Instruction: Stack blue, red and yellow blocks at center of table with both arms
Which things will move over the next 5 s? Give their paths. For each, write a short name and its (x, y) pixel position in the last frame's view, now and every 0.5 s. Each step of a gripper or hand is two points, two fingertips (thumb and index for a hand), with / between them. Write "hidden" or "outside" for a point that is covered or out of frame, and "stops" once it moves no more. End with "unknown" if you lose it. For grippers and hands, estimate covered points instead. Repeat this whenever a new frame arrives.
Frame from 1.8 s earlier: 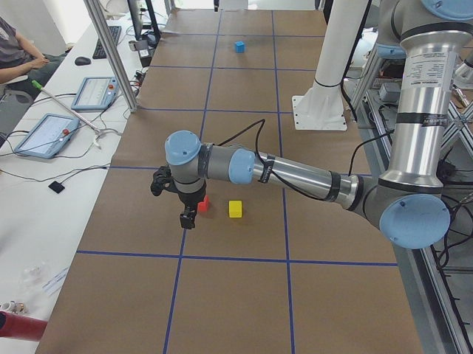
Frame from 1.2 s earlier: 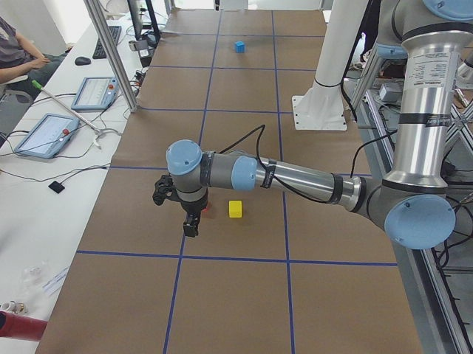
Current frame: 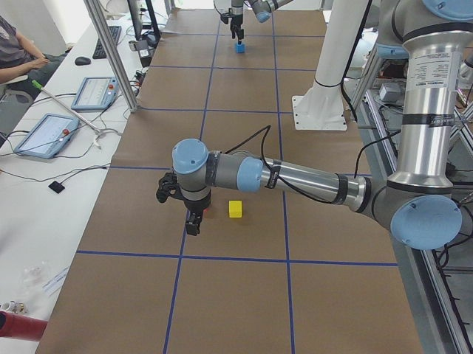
blue block: (239, 47) (239, 47) (239, 48) (232, 52) (225, 56) (216, 77) (213, 91) (214, 97) (215, 103) (217, 106) (217, 107)
robot's right gripper: (240, 46)/(234, 41) (243, 48)/(237, 42) (244, 51)/(238, 45) (240, 47)/(236, 44) (227, 52)/(226, 49) (218, 81)/(220, 77) (213, 101)/(214, 96) (215, 107)/(217, 101) (216, 108)/(218, 103) stops

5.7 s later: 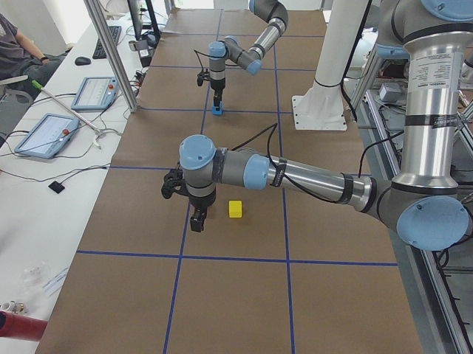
red block: hidden hidden hidden (201, 203) (201, 203) (201, 203) (201, 202) (201, 201) (203, 174) (207, 136) (210, 99)
hand on the left: outside outside outside (11, 18)/(12, 15) (25, 36)/(28, 37) (36, 49)/(40, 52) (43, 55)/(47, 59) (51, 62)/(55, 65) (48, 64)/(53, 68) (43, 65)/(47, 69) (37, 66)/(42, 71)
hand on the right: (47, 62)/(51, 63) (47, 62)/(51, 63) (47, 62)/(51, 63) (45, 61)/(50, 63) (41, 57)/(45, 60) (41, 57)/(44, 61) (46, 60)/(50, 64) (51, 64)/(55, 68) (53, 61)/(57, 65) (53, 57)/(58, 60) (54, 52)/(59, 56)
robot's left gripper: (200, 228)/(209, 204) (201, 219)/(206, 196) (212, 208)/(214, 187) (213, 206)/(215, 187) (205, 204)/(209, 185) (199, 206)/(203, 187) (196, 210)/(202, 192) (199, 210)/(204, 194) (193, 192)/(196, 182) (198, 137)/(198, 127) (210, 99)/(209, 91)
robot's right gripper: (219, 112)/(221, 103) (216, 105)/(218, 96) (220, 82)/(222, 75) (223, 70)/(225, 63) (223, 63)/(224, 56) (224, 55)/(224, 48) (229, 52)/(229, 46) (229, 52)/(230, 46) (229, 52)/(230, 46) (228, 48)/(228, 42) (228, 41)/(229, 34)

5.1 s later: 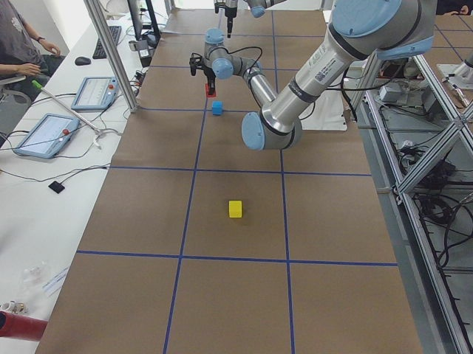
red block: (211, 90) (215, 92) (219, 95) (218, 96) (217, 98) stops
hand on the left: (36, 66)/(41, 71) (23, 75)/(26, 79) (10, 83)/(13, 87) outside outside outside (48, 78)/(51, 82) stops
hand on the right: (54, 51)/(59, 55) outside outside outside outside outside (62, 55)/(66, 58) (67, 51)/(71, 53) (71, 47)/(75, 49) stops
robot's left gripper: (210, 95)/(210, 88) (212, 96)/(212, 89) (219, 99)/(220, 93) (218, 101)/(219, 95) (216, 102)/(217, 97) stops

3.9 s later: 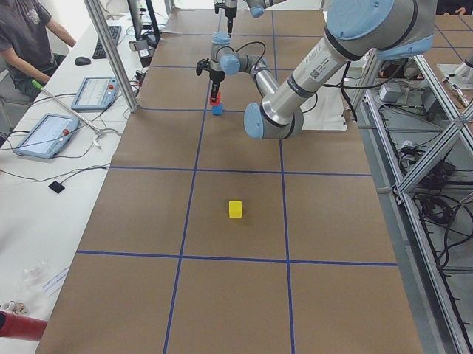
yellow block: (235, 209) (235, 209) (235, 209) (235, 209) (235, 209) (235, 209) (235, 209) (235, 209) (235, 209) (234, 203) (222, 154)
hand on the right: (71, 47)/(75, 49) (71, 47)/(75, 49) (72, 47)/(75, 49) (71, 47)/(75, 49) (71, 47)/(75, 49) (68, 50)/(72, 52) (62, 58)/(65, 61) (56, 66)/(58, 69) stops
robot's left gripper: (214, 103)/(215, 97) (214, 103)/(216, 97) (214, 104)/(216, 98) (214, 104)/(217, 94) (215, 101)/(219, 90) (228, 139)/(232, 126) (240, 195)/(243, 177) (239, 214)/(241, 195) (233, 215)/(234, 196) (231, 213)/(232, 202) (224, 175)/(225, 165)

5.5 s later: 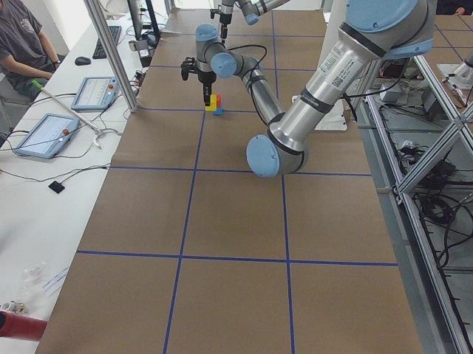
yellow block: (211, 103) (211, 98) (211, 93) (212, 92) stops
hand on the right: (56, 66)/(58, 69) (57, 63)/(60, 67) (58, 59)/(61, 64) (65, 53)/(68, 56) (69, 49)/(72, 52) stops
robot's left gripper: (208, 107)/(208, 99) (202, 92)/(202, 86) (207, 95)/(208, 89) (210, 95)/(211, 89) (211, 95)/(212, 89) (213, 96)/(213, 90) (212, 96)/(214, 87) (214, 90)/(215, 79) (215, 114)/(220, 101) (199, 169)/(209, 152) (187, 223)/(197, 201)
robot's right gripper: (224, 45)/(223, 40) (223, 45)/(222, 40) (223, 45)/(222, 40) (223, 45)/(222, 40) (223, 45)/(222, 40) (223, 45)/(222, 40) (223, 46)/(222, 40) (222, 46)/(222, 40) (217, 41)/(217, 37) (214, 32)/(214, 28) (211, 21)/(211, 16)

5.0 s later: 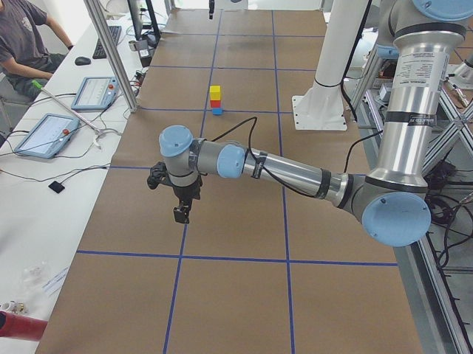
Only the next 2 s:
robot's left gripper: (187, 221)/(197, 200) (193, 245)/(202, 220) (195, 247)/(203, 223) (195, 239)/(203, 215) (195, 236)/(203, 212)

